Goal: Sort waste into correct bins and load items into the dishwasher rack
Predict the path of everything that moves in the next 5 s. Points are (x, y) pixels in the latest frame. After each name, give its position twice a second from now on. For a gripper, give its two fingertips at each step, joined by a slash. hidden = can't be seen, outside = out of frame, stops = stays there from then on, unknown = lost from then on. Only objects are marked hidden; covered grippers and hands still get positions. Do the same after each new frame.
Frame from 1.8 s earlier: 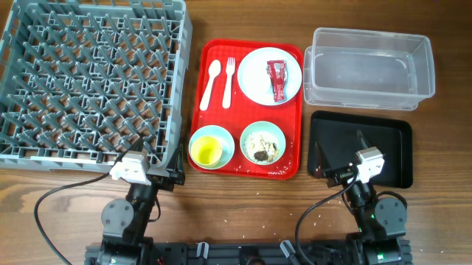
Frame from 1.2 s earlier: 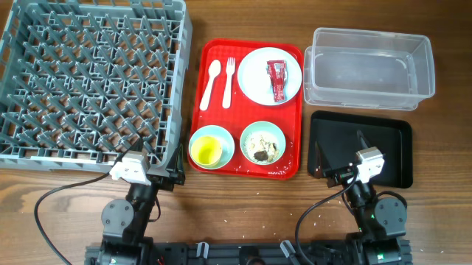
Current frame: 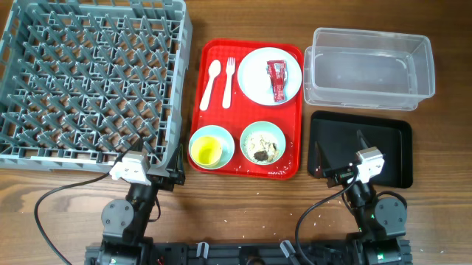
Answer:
red wrapper: (277, 79) (277, 79) (277, 79) (277, 79) (277, 79) (277, 79) (277, 79) (277, 79) (322, 26) hidden hidden
crumpled white napkin: (271, 75) (271, 75) hidden hidden hidden hidden hidden hidden (330, 84) hidden hidden
robot's left gripper: (143, 140)/(179, 144) (149, 132)/(183, 144) (143, 97)/(183, 98) (146, 109)/(185, 109) stops
robot's right gripper: (318, 141)/(357, 131) (307, 153)/(337, 135) (300, 83)/(333, 80) (256, 73)/(279, 72) (265, 87)/(268, 87) (333, 52)/(349, 56) (265, 58)/(294, 54) (277, 82)/(283, 82) (329, 48)/(329, 48) (306, 67)/(331, 68) (247, 133)/(261, 130)

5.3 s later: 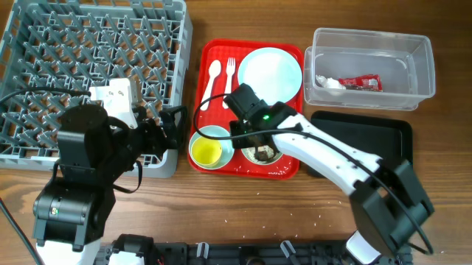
green bowl: (263, 143) (287, 140) (311, 138) (332, 134) (337, 124) (326, 123) (289, 131) (267, 138) stops
rice and food scraps: (261, 148) (290, 149) (319, 149) (341, 155) (344, 153) stops
yellow cup: (206, 150) (206, 150) (206, 150) (206, 150) (206, 150) (206, 150) (206, 150) (208, 150) (215, 152) (238, 110) (231, 120)
robot's left gripper: (146, 109)/(185, 109) (146, 109)/(185, 109) (146, 109)/(185, 109) (146, 109)/(185, 109) (146, 109)/(185, 109) (146, 109)/(185, 109) (146, 110)/(185, 109) (146, 109)/(185, 109) (146, 109)/(185, 109) (154, 116)/(190, 114) (207, 116)/(204, 119)
robot's right gripper: (238, 137)/(249, 135) (253, 138)/(253, 138) (298, 128)/(298, 129) (326, 129)/(326, 129) (346, 120)/(346, 120) (346, 121)/(346, 122) (265, 129)/(265, 129) (238, 140)/(258, 133) (219, 149)/(225, 148) (254, 106)/(255, 106) (240, 109)/(240, 109)

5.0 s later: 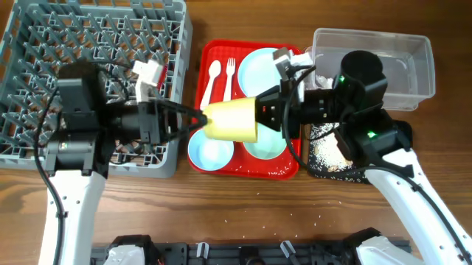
yellow cup: (231, 120) (195, 128) (160, 136) (134, 143) (145, 142) (147, 146) stops
robot's left gripper: (207, 116)/(204, 119) (219, 127)/(215, 130) (184, 111)/(187, 110) (115, 149)/(133, 136) (126, 147)/(153, 134) (128, 144)/(160, 129) (118, 152)/(163, 155) stops
robot's right gripper: (240, 109)/(240, 109) (219, 117)/(219, 114) (257, 97)/(262, 90) (245, 139)/(265, 134) (246, 138)/(267, 132) (245, 133)/(267, 127) (298, 122)/(338, 109) (281, 117)/(314, 124) (331, 119)/(370, 122) (353, 135)/(382, 148) (355, 128)/(379, 138)

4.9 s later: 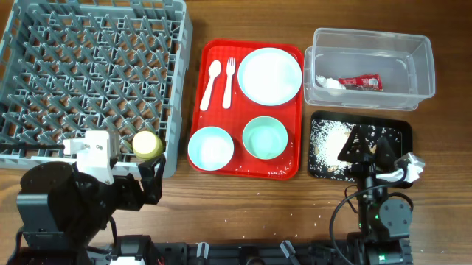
white plastic spoon: (210, 85) (210, 85) (210, 85) hidden (210, 85) (208, 83) (189, 79) (147, 81) hidden hidden hidden
white plastic fork: (229, 82) (229, 82) (229, 82) (229, 82) (229, 82) (229, 82) (229, 82) (229, 82) (229, 82) (228, 84) (224, 92)
robot's left gripper: (119, 155)/(163, 157) (119, 155)/(164, 157) (167, 120)/(201, 116) (197, 93)/(226, 94) (205, 80)/(221, 82) (214, 83)/(216, 83) (186, 67)/(186, 67) (163, 81)/(163, 81) (205, 79)/(227, 83) (221, 82)/(235, 84) (225, 82)/(228, 83)

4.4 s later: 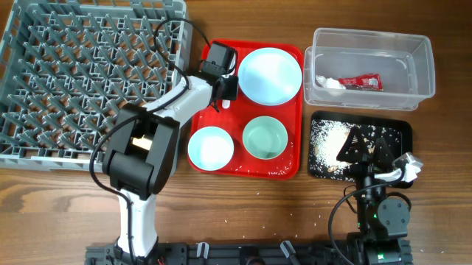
white plastic fork: (229, 82) (224, 90) (220, 98) (215, 99) (210, 89) (204, 79) (170, 101) (168, 111) stops
robot's left gripper: (219, 85)/(234, 88) (226, 79)/(229, 80) (217, 93)/(220, 94) (209, 90)/(222, 92) (219, 105)/(222, 106) (205, 73)/(205, 73) (159, 90)/(170, 91) (171, 99)/(194, 100) (242, 136)/(252, 137) (240, 139)/(252, 140) (246, 137)/(246, 137)

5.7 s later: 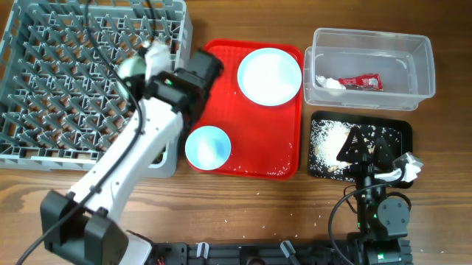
green bowl: (133, 77) (131, 79) (149, 85) (156, 91) (156, 91) (156, 91) (156, 91) hidden hidden hidden hidden
light blue bowl: (208, 148) (208, 148) (208, 148) (209, 148) (210, 148) (218, 146) (220, 144) (120, 79) (123, 85) (125, 91) (127, 94)
robot's left gripper: (124, 82)/(124, 82) (116, 79)/(116, 79) (142, 81)/(166, 90) (199, 142)/(215, 142) (187, 150)/(200, 148) (192, 148)/(208, 147) (198, 146)/(198, 146) (112, 86)/(112, 86) (82, 84)/(82, 84) (105, 86)/(111, 86) (158, 74)/(188, 74)

